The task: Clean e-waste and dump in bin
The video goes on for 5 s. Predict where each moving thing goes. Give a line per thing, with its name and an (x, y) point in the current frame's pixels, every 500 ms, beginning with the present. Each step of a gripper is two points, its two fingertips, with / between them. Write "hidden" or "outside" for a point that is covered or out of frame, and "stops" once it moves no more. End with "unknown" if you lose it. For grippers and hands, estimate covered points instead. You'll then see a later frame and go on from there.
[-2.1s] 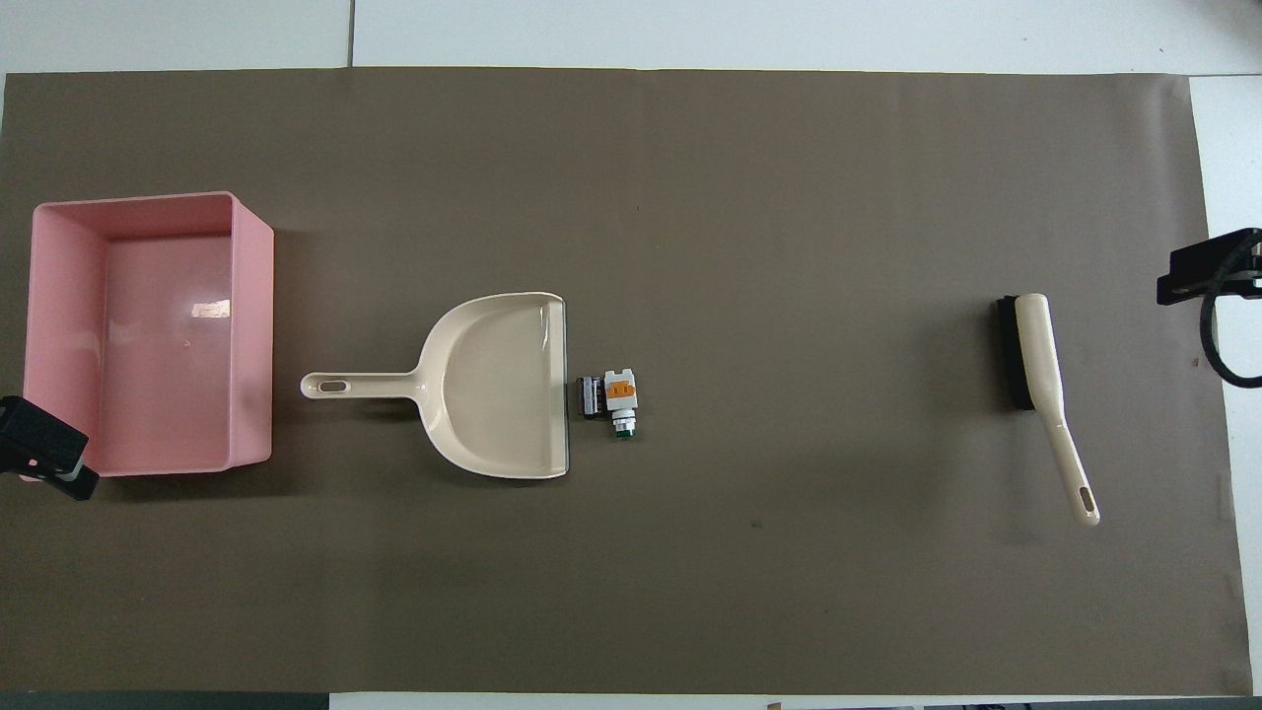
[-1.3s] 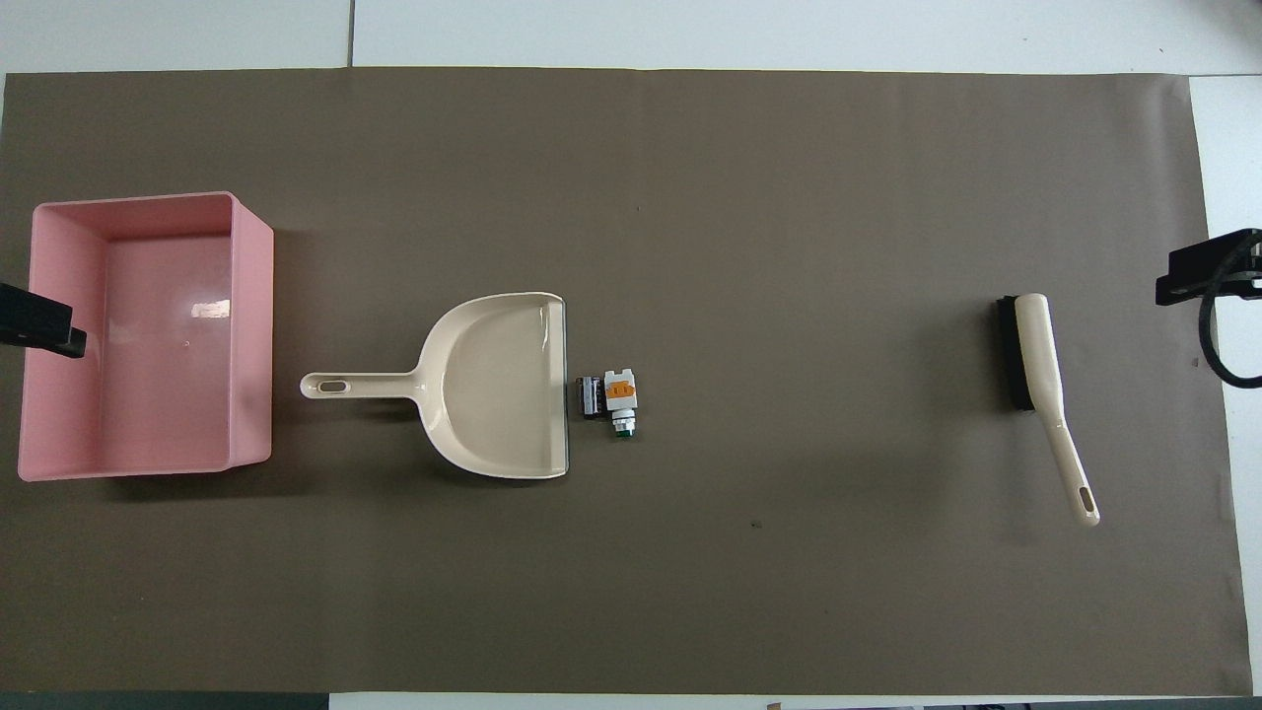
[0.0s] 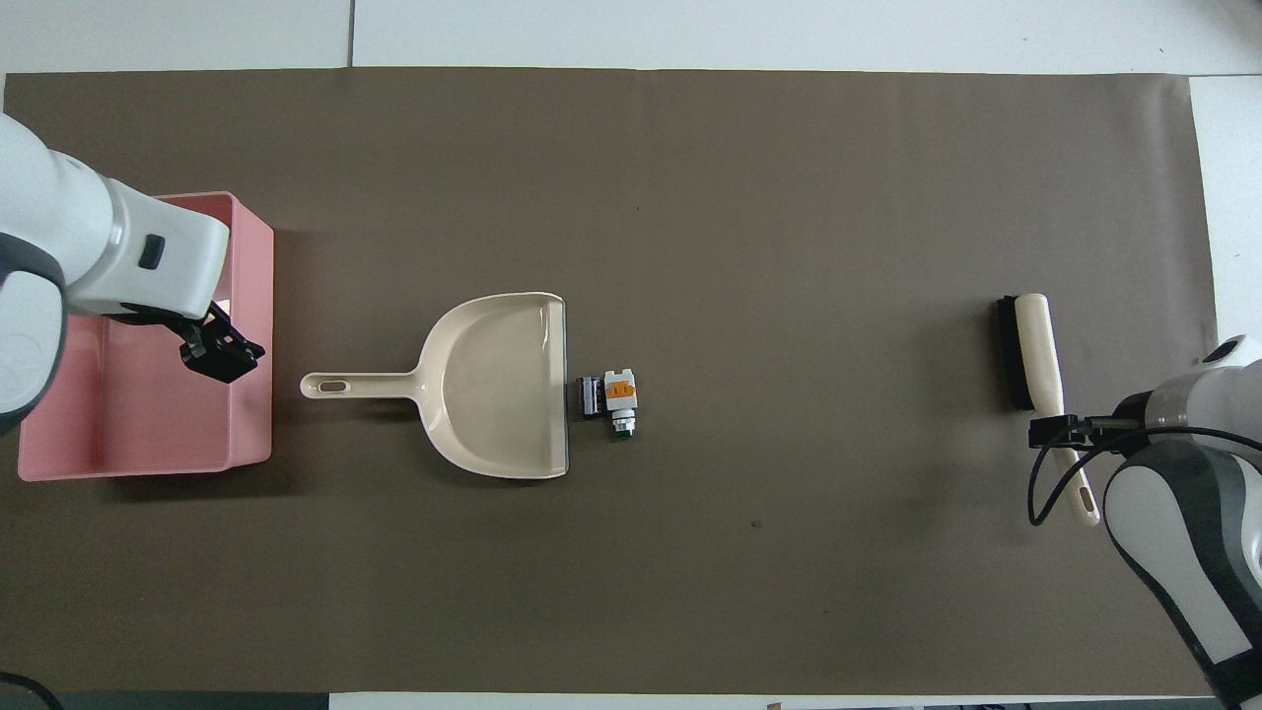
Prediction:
beige hand brush with black bristles: (1045, 396) (1045, 396) (1045, 396) (1047, 395) (1051, 392) (1024, 381) (904, 381) (755, 394) (652, 416) (562, 436) (557, 441)
black capacitor: (590, 396) (590, 396) (590, 396) (590, 396) (590, 396) (590, 396) (590, 396) (590, 396) (567, 399) (536, 402) hidden
white, orange and green push-button switch: (621, 402) (621, 402) (621, 402) (621, 402) (621, 402) (621, 402) (621, 402) (621, 402) (597, 407) (531, 427) (487, 434)
robot's left gripper: (248, 352)/(202, 280) (342, 396)/(327, 323) (381, 417)/(372, 351) (393, 409)/(387, 368) (385, 391)/(382, 366) (379, 399)/(378, 374) (385, 408)/(385, 383) stops
robot's right gripper: (1114, 441)/(1037, 436) (1098, 455)/(1024, 454) (1094, 452)/(1032, 450) (1088, 453)/(1033, 450) (1066, 448)/(1046, 447) (1056, 433)/(1035, 431) (925, 442)/(904, 444) (771, 457)/(750, 460) (676, 475)/(657, 478) (559, 515)/(539, 518) (550, 516)/(529, 519)

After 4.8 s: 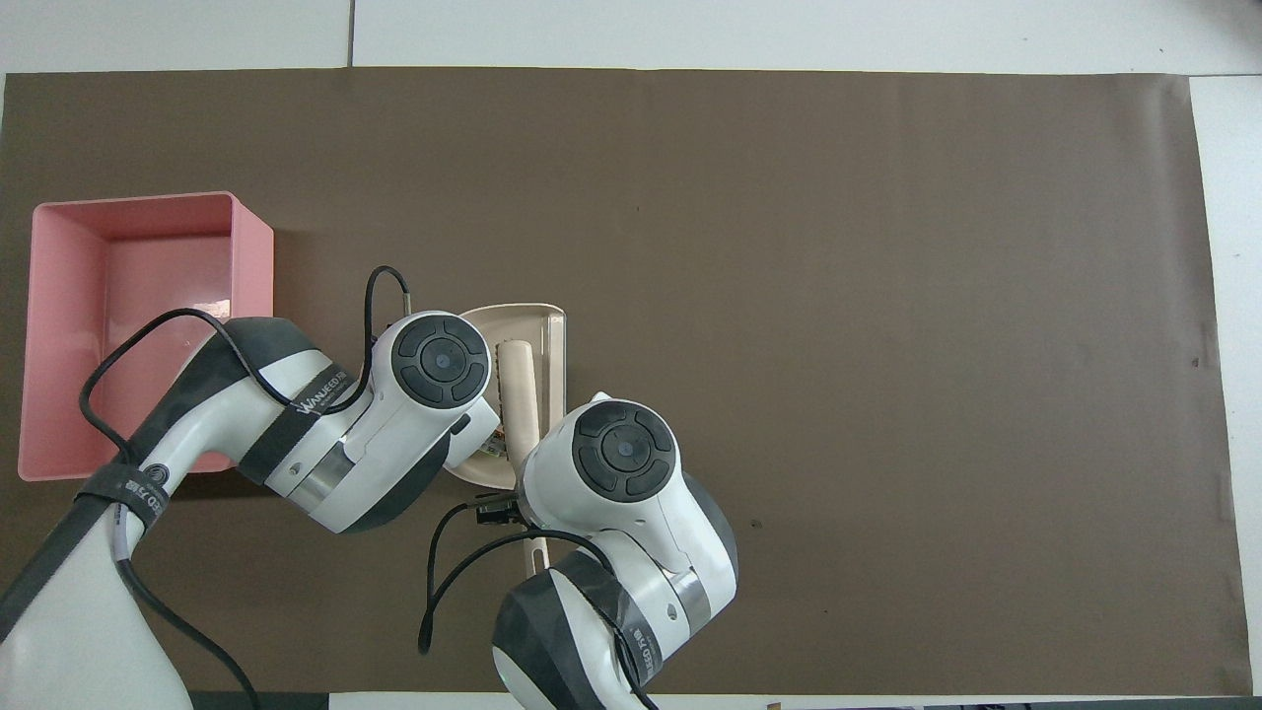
beige dustpan: (459, 396) (447, 378) (363, 352) (228, 321) (41, 302) (1, 327) (8, 323) (8, 318) (5, 322) (14, 328) (109, 336)
beige hand brush with black bristles: (524, 444) (598, 436) (823, 390) (1000, 364) (1055, 377) (1045, 391) stops
black capacitor: hidden (503, 378) (383, 353) (232, 322) (63, 298) hidden (42, 316) (157, 334) hidden hidden hidden
white, orange and green push-button switch: (491, 444) (480, 423) (394, 403) (259, 378) (68, 362) (0, 379) (21, 377) (122, 359) (197, 342) stops
robot's left gripper: (388, 406)/(389, 381) (385, 400)/(383, 375) (343, 382)/(340, 356) (141, 345)/(142, 316) outside outside outside outside outside outside outside
robot's right gripper: (543, 511)/(522, 514) (622, 507)/(599, 510) (865, 440)/(840, 439) (1041, 420)/(1020, 420) (1074, 432)/(1054, 433) (1069, 445)/(1049, 446) (1073, 443)/(1044, 445) (1184, 378)/(1101, 381) outside/(1194, 330) outside/(1239, 342) outside/(1189, 335)

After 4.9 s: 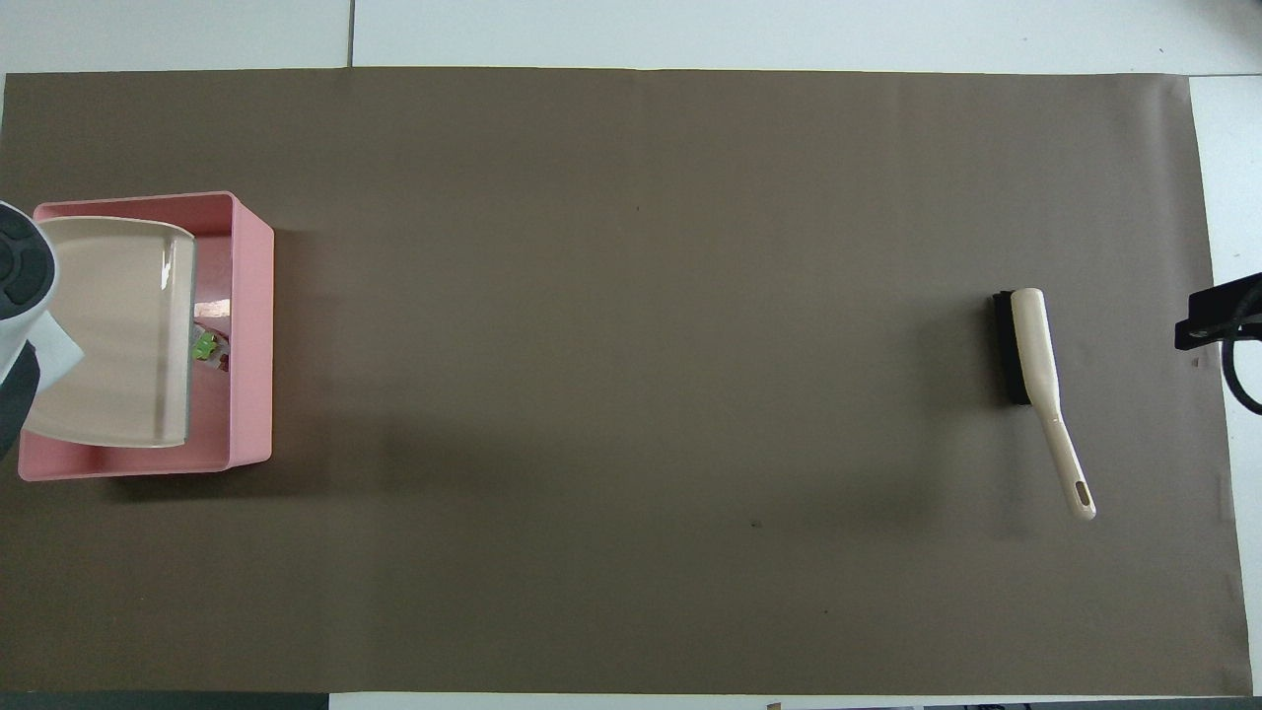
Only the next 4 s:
beige dustpan: (69, 331) (264, 354) (433, 375) (490, 385) stops
robot's left gripper: outside (153, 357)/(156, 326) (362, 387)/(363, 360) (419, 398)/(419, 372) (391, 426)/(372, 354) (338, 426)/(266, 387) (198, 369)/(109, 371) (43, 332)/outside (22, 322)/outside
robot's right gripper: outside/(1188, 335) outside/(1196, 334) outside/(1188, 333) outside/(1151, 332) (1259, 337)/(1138, 327) stops

